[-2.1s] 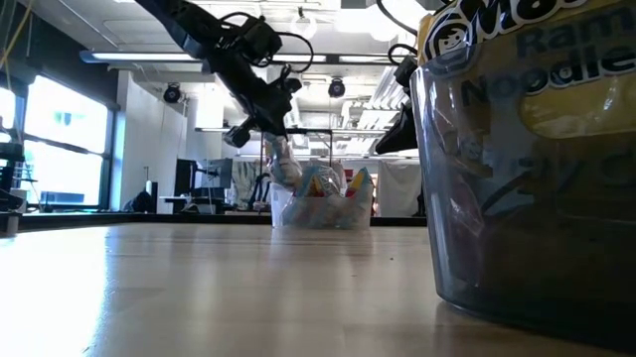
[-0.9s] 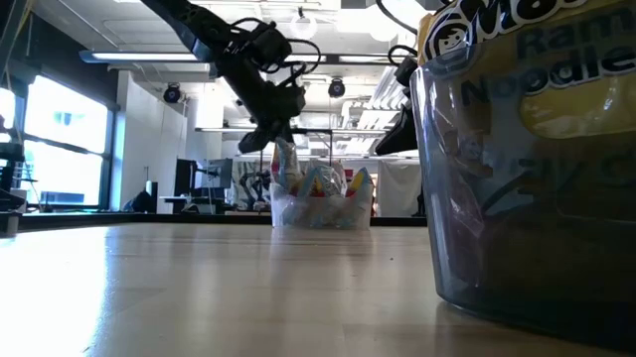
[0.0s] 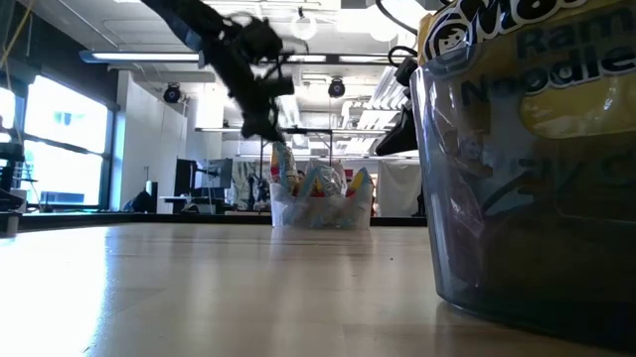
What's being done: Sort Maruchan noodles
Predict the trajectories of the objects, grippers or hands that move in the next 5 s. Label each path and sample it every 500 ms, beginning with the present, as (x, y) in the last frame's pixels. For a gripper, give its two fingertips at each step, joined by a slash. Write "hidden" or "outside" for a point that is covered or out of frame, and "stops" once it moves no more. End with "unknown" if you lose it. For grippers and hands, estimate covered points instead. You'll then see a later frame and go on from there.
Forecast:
blue and white noodle packet: (286, 178) (287, 181) (288, 184) (288, 187) stops
robot's left gripper: (285, 143)/(285, 144) (286, 171)/(286, 172) (283, 162)/(283, 162) (293, 157)/(293, 157) (292, 175)/(292, 175) (296, 155)/(296, 155) (295, 174)/(295, 174) (300, 163)/(300, 163) (306, 123)/(306, 123) (267, 84)/(267, 84) (234, 75)/(234, 75)
robot's right gripper: (375, 158)/(375, 158) (376, 159)/(376, 159) (375, 158)/(375, 158) (376, 159)/(376, 159) (374, 159)/(374, 159) (374, 159)/(374, 159) (374, 159)/(374, 159) (376, 162)/(376, 162) (392, 166)/(392, 166) (407, 116)/(407, 116) (437, 120)/(437, 120)

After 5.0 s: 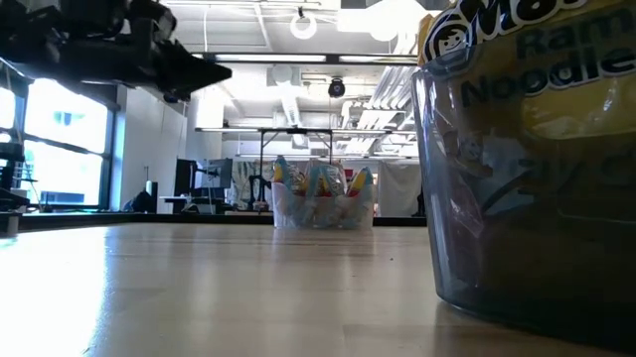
robot's left gripper: (234, 75)/(234, 75) (202, 79)/(202, 79) (176, 87)/(176, 87) (171, 97)/(171, 97) (172, 97)/(171, 97) (171, 95)/(171, 95) (175, 100)/(175, 100) stops
robot's right gripper: (437, 120)/(437, 120) (470, 111)/(470, 111) (483, 117)/(483, 117) (483, 118)/(483, 118) (484, 118)/(484, 118) (484, 117)/(484, 117) (481, 111)/(481, 111) stops

